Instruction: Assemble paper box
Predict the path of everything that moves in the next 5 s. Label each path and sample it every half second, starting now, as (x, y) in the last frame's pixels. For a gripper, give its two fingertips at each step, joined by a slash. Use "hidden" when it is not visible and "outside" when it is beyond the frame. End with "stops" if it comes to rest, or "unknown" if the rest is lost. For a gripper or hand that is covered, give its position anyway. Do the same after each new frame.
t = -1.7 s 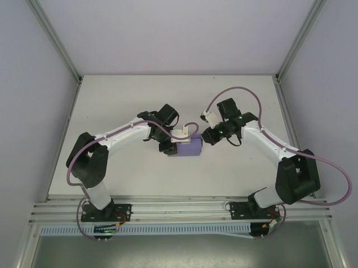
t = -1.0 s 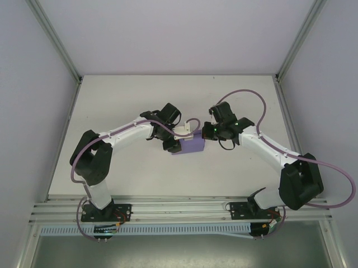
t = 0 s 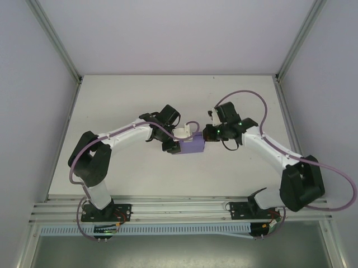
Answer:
purple paper box: (188, 143) (187, 142) (186, 142) (184, 143) (182, 145) (181, 142) stops
robot's left gripper: (179, 139)/(180, 147) (179, 140)/(180, 147) (178, 138)/(179, 145) (175, 134)/(180, 145) (175, 119)/(184, 137) (158, 132)/(167, 139) (158, 133)/(162, 135) (161, 134)/(161, 134) (165, 134)/(165, 134) (165, 135)/(165, 135) (165, 139)/(165, 139)
robot's right gripper: (203, 133)/(203, 133) (203, 135)/(203, 135) (200, 132)/(200, 132) (200, 132)/(200, 132) (198, 136)/(198, 136) (195, 133)/(195, 133) (195, 133)/(195, 133) (195, 134)/(195, 134) stops

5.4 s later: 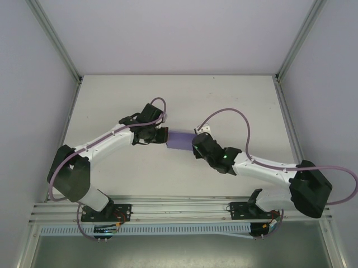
robot's left gripper: (166, 137)/(166, 137) (169, 135)/(169, 135) (170, 135)/(170, 135) (164, 137)/(173, 138) (157, 121)/(174, 120) (164, 130)/(172, 128) (169, 132)/(172, 131) (170, 132)/(171, 131) (165, 129)/(172, 127) (139, 106)/(158, 105) (125, 131)/(145, 127)
robot's right gripper: (195, 141)/(200, 139) (195, 133)/(208, 130) (200, 126)/(210, 126) (201, 126)/(207, 127) (201, 126)/(207, 127) (200, 127)/(206, 127) (200, 128)/(205, 129) (201, 127)/(201, 127) (199, 125)/(203, 125) (182, 123)/(195, 108) (183, 137)/(182, 120)

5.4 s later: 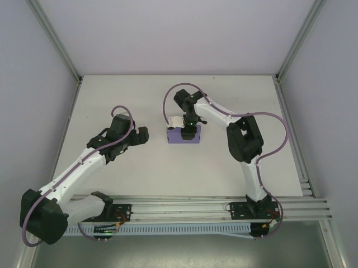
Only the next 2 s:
purple paper box: (183, 134) (185, 124) (186, 131) (187, 135) (187, 135)
robot's left gripper: (124, 133)/(143, 129) (121, 132)/(141, 128) (121, 134)/(141, 130) (106, 125)/(126, 119) (100, 129)/(120, 126)
robot's right gripper: (184, 136)/(184, 131) (186, 125)/(186, 118) (188, 141)/(186, 126) (198, 122)/(210, 104) (240, 125)/(259, 125)

